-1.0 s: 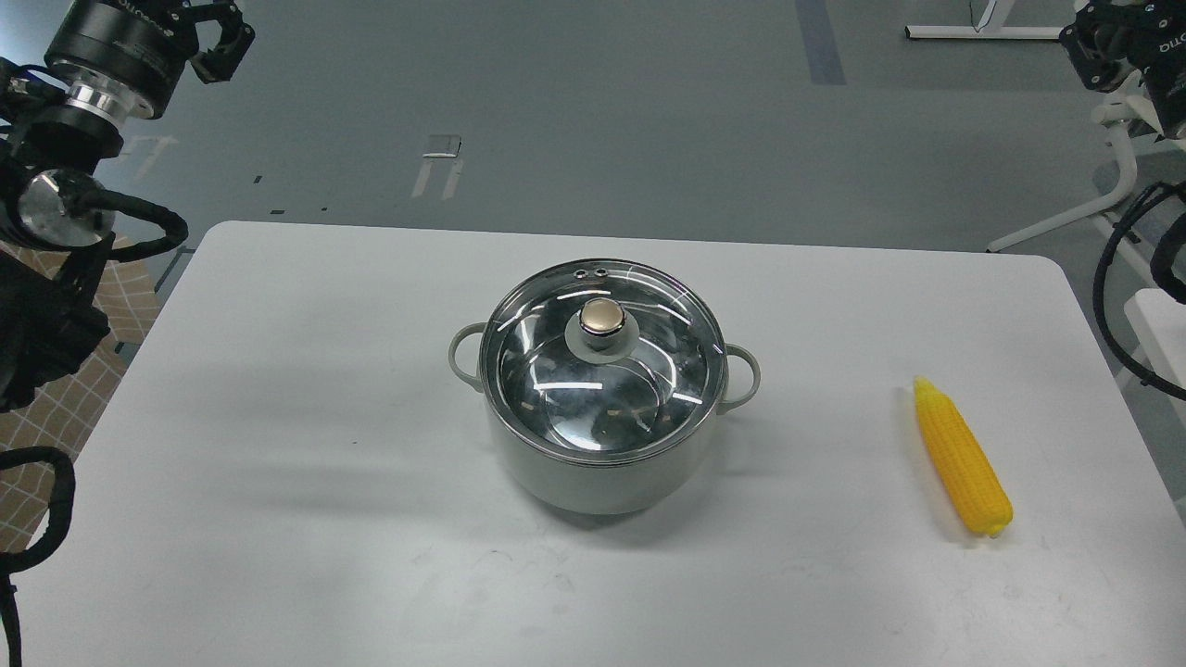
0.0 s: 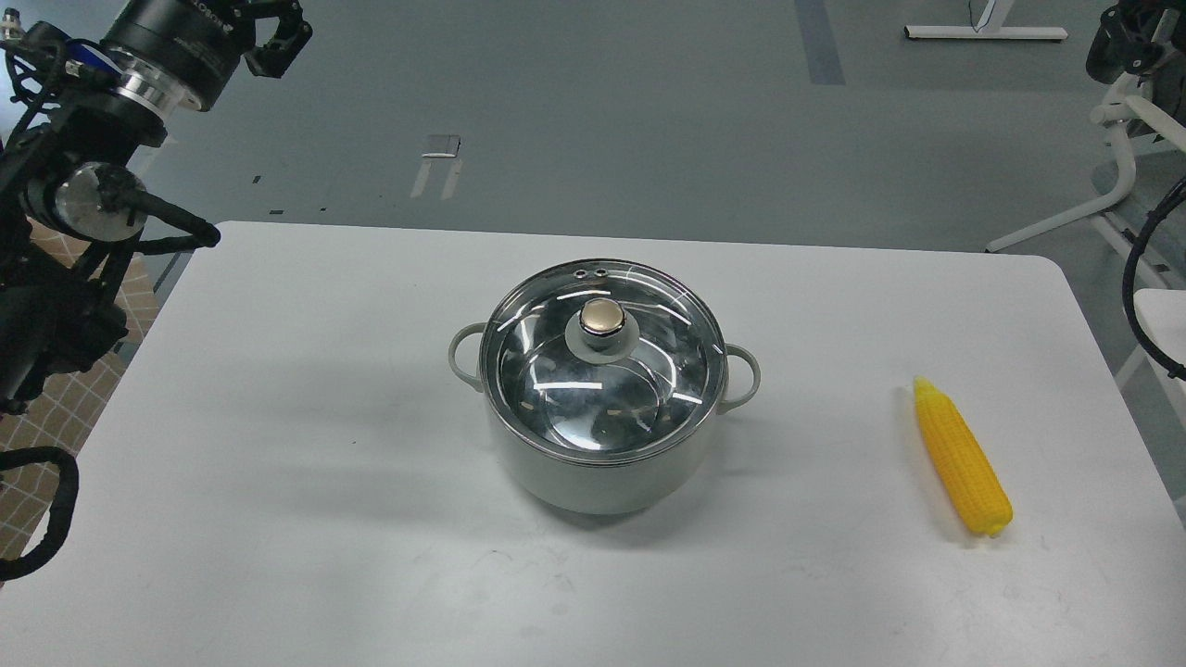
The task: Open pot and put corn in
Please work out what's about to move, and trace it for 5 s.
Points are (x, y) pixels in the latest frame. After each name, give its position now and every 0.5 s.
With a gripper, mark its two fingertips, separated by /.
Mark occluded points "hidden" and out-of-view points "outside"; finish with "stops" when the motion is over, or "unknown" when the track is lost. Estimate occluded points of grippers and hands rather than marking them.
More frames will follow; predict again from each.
glass pot lid: (602, 359) (602, 359) (602, 359) (602, 359) (602, 359) (602, 359) (602, 357) (602, 353) (613, 338) (406, 236) (260, 342)
robot's left gripper: outside outside/(512, 4) (628, 259)/(586, 204) (641, 307)/(607, 250) (621, 338)/(588, 289) (620, 343)/(590, 298) (622, 341)/(592, 297) (615, 327)/(600, 306) (619, 305)/(606, 287) (391, 188)/(374, 175) (257, 317)/(240, 311)

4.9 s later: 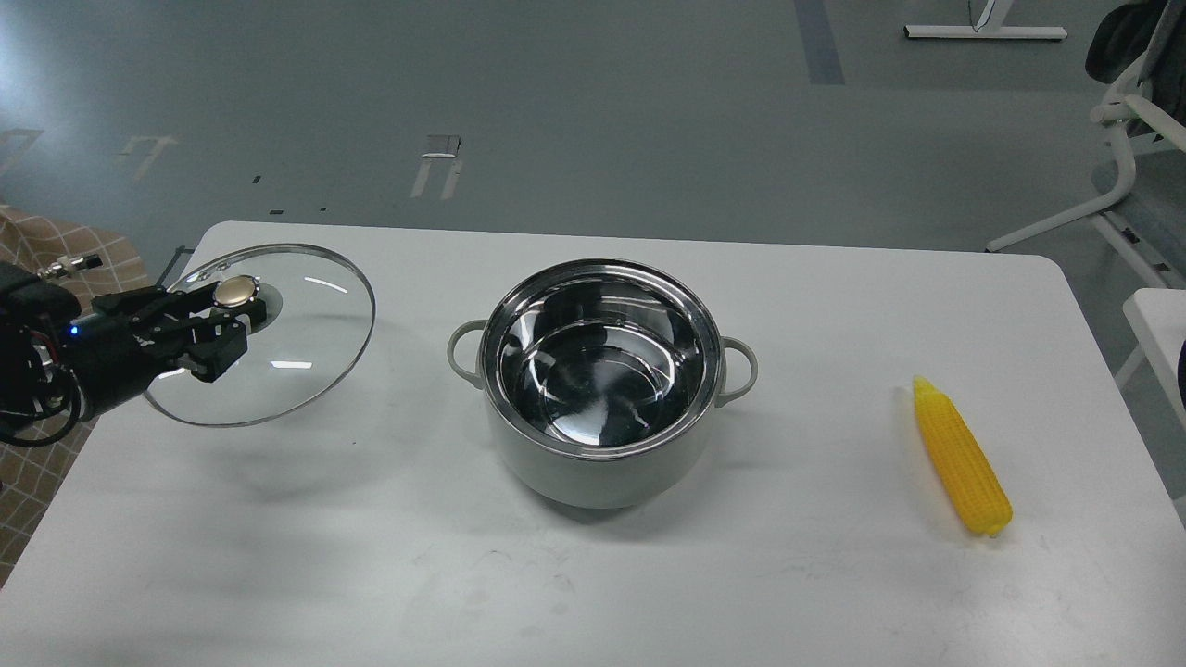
glass pot lid: (258, 333) (278, 413) stops
yellow corn cob: (962, 458) (962, 458) (962, 458) (962, 458) (962, 458) (962, 458) (960, 458) (972, 353) (749, 240) (642, 292) (618, 361)
robot's left gripper: (256, 305)/(238, 298) (280, 390)/(260, 384) (288, 374)/(235, 359) (110, 21)/(111, 79) outside outside outside outside outside stops
robot's right gripper: outside outside outside outside/(1184, 84) (971, 309)/(1035, 310) (924, 433)/(981, 424) (918, 456)/(959, 451) (936, 421)/(943, 420) (781, 190)/(788, 188) (607, 333)/(636, 314) (594, 351)/(653, 311)

